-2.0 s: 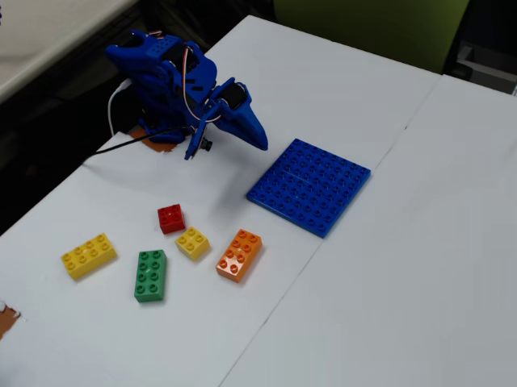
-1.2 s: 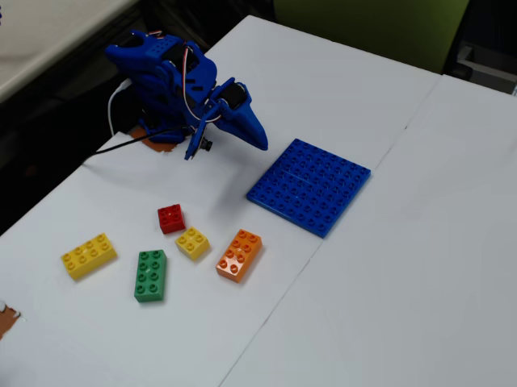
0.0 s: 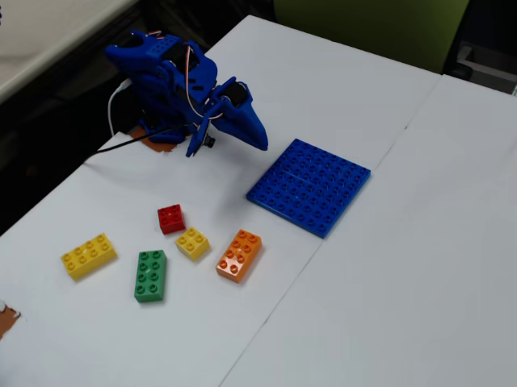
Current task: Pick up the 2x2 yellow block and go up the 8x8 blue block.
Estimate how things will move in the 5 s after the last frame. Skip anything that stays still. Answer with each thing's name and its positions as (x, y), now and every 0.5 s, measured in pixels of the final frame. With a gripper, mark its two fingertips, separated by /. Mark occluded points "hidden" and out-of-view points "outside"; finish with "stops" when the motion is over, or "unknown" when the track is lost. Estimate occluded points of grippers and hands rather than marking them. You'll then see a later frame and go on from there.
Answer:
blue robot gripper: (265, 150)/(267, 147) (251, 135)/(255, 131) (227, 152)/(234, 148) (202, 169)/(212, 164) (194, 205)/(205, 198) (189, 228)/(205, 216) (181, 239)/(199, 224) (180, 248)/(201, 230) (177, 255)/(200, 236) (176, 258)/(199, 240) (176, 259)/(197, 241)

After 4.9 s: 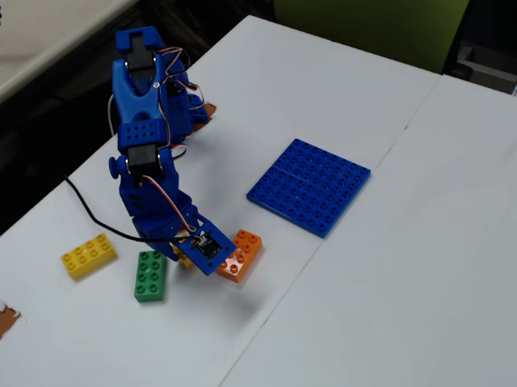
small yellow 2x2 block: (188, 251) (188, 243) (199, 218) (240, 187) (285, 170) (307, 148) (312, 139) (311, 135) (312, 138) stops
blue robot gripper: (176, 260)/(197, 243) (176, 251)/(197, 234) (188, 226)/(207, 208) (228, 196)/(246, 178) (274, 180)/(291, 161) (298, 159)/(313, 138) (303, 149)/(317, 128) (302, 146)/(317, 125) (303, 149)/(317, 128) stops

